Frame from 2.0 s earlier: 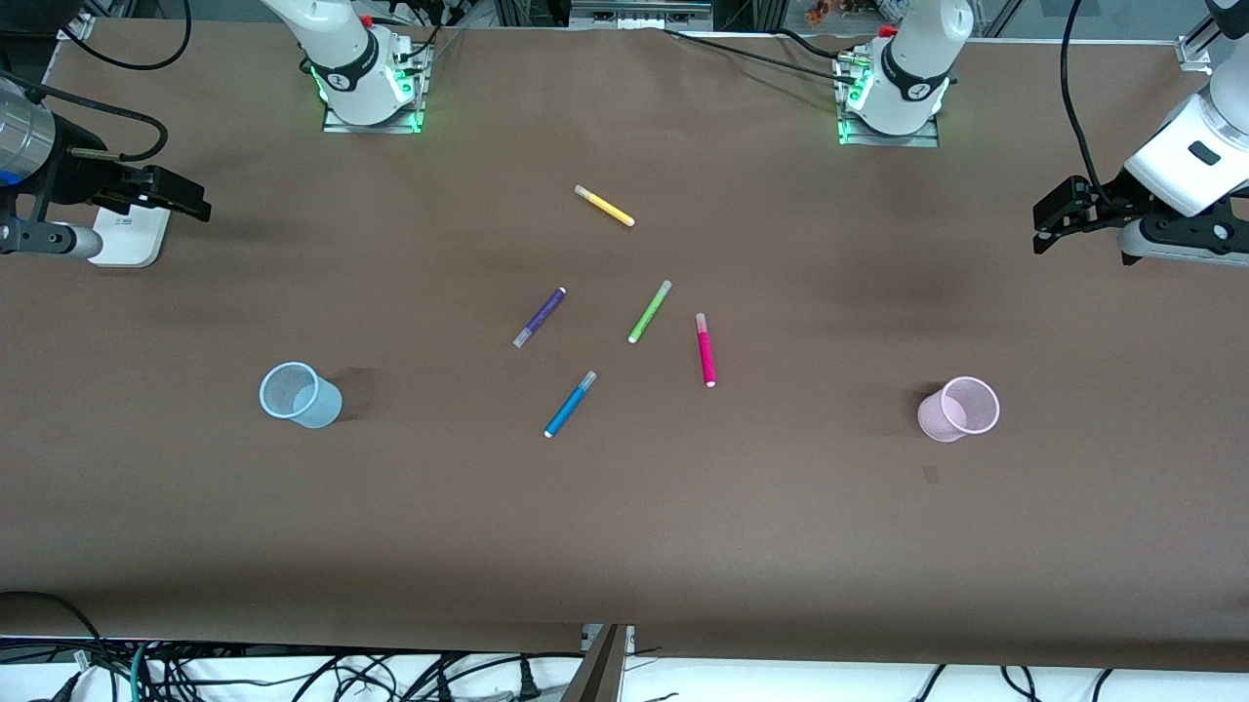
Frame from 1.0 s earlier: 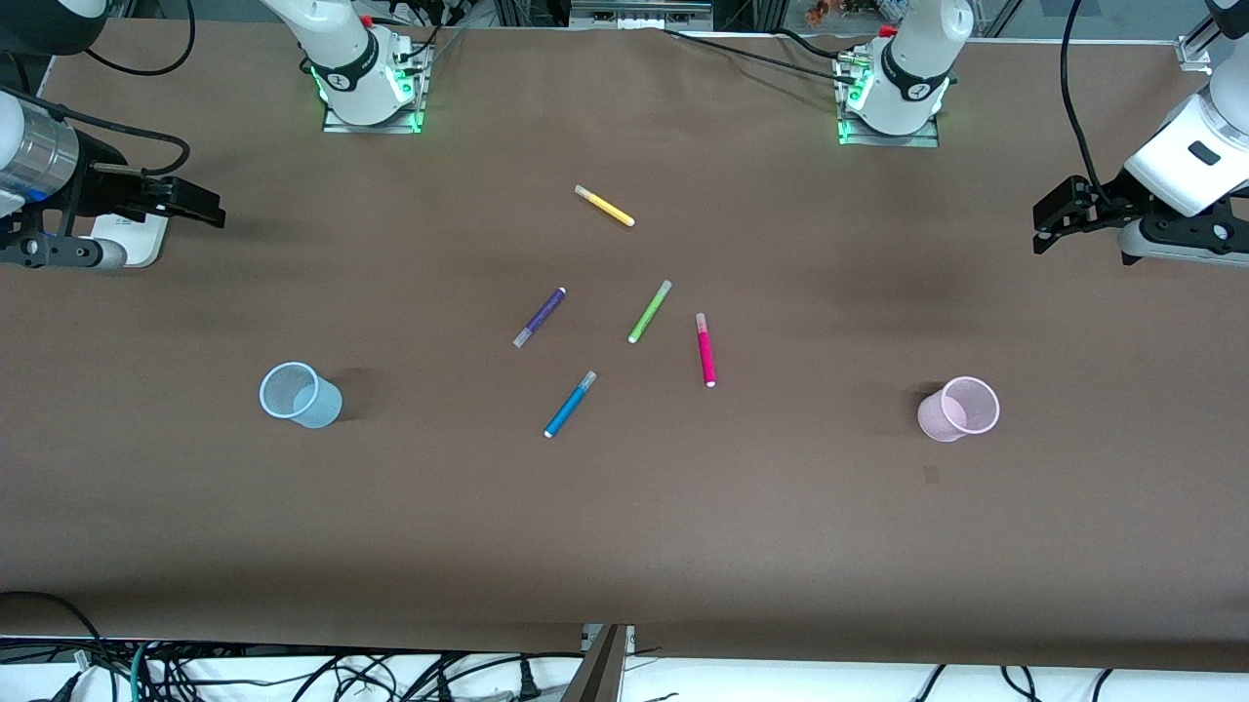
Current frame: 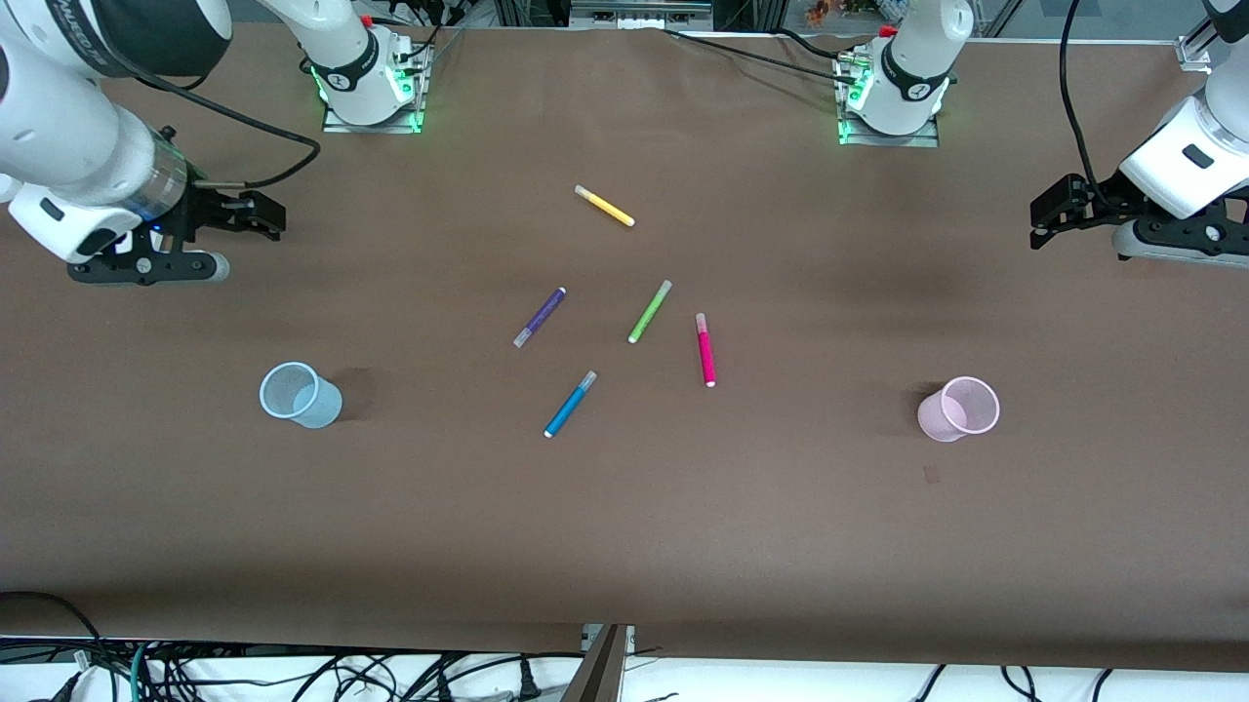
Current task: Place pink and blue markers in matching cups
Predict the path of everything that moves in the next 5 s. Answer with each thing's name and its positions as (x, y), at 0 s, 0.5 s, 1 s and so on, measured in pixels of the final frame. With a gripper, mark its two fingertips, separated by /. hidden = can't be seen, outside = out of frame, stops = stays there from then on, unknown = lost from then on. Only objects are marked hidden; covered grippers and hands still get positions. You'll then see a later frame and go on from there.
blue marker: (570, 404) (570, 404) (570, 404) (570, 404) (570, 404) (570, 404) (528, 407) (480, 411) (407, 401) (333, 390) (287, 382)
pink marker: (705, 349) (705, 349) (705, 349) (705, 349) (705, 349) (705, 349) (706, 350) (710, 351) (772, 347) (835, 343) (909, 349)
robot's left gripper: (1037, 239)/(1119, 247) (988, 246)/(1062, 257) (895, 280)/(959, 295) (805, 316)/(861, 327) (721, 318)/(772, 328) (698, 312)/(746, 321) (703, 318)/(732, 323) (709, 320)/(719, 322) (740, 309)/(751, 311) (818, 297)/(830, 301) (932, 313)/(941, 322)
robot's right gripper: (193, 234)/(271, 233) (277, 259)/(347, 269) (429, 339)/(484, 360) (503, 385)/(549, 408) (534, 405)/(574, 426) (554, 398)/(586, 414) (560, 412)/(568, 416) (475, 412)/(484, 417) (353, 395)/(364, 398) (299, 388)/(309, 391) (279, 381)/(286, 384)

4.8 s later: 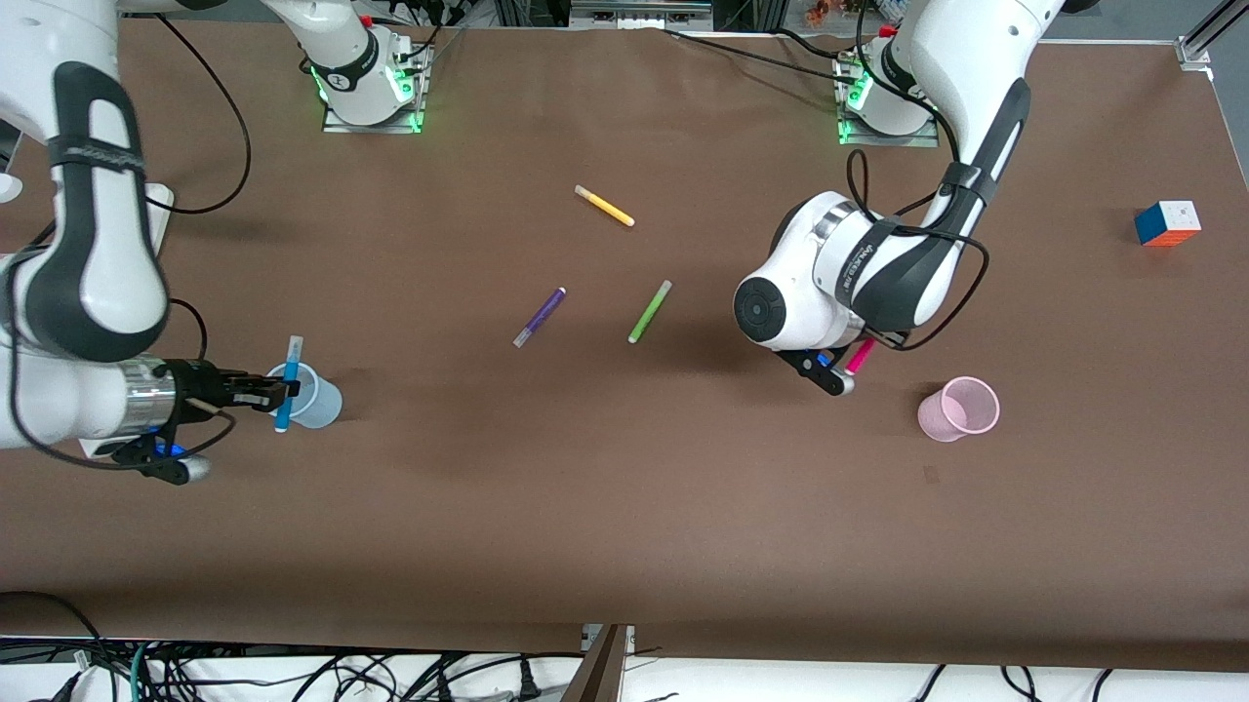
pink marker: (872, 341) (966, 361) (1008, 381) (1009, 399) (981, 406) (973, 407) stops
robot's left gripper: (888, 303)/(899, 310) (1003, 333)/(1011, 344) (1035, 348)/(1042, 360) (1038, 369)/(1044, 380) (1010, 349)/(1043, 393) (958, 323)/(1016, 351) (962, 329)/(1029, 344) (1045, 300)/(1128, 310) (1067, 243)/(1154, 249) (1065, 228)/(1151, 233) (1064, 227)/(1150, 233)
robot's right gripper: (286, 384)/(295, 387) (274, 380)/(280, 384) (292, 373)/(297, 378) (287, 368)/(290, 374) (297, 365)/(300, 372) (283, 359)/(292, 384) (206, 360)/(233, 385) (96, 290)/(153, 304) (99, 249)/(166, 260) (122, 263)/(196, 269) (113, 246)/(190, 245)

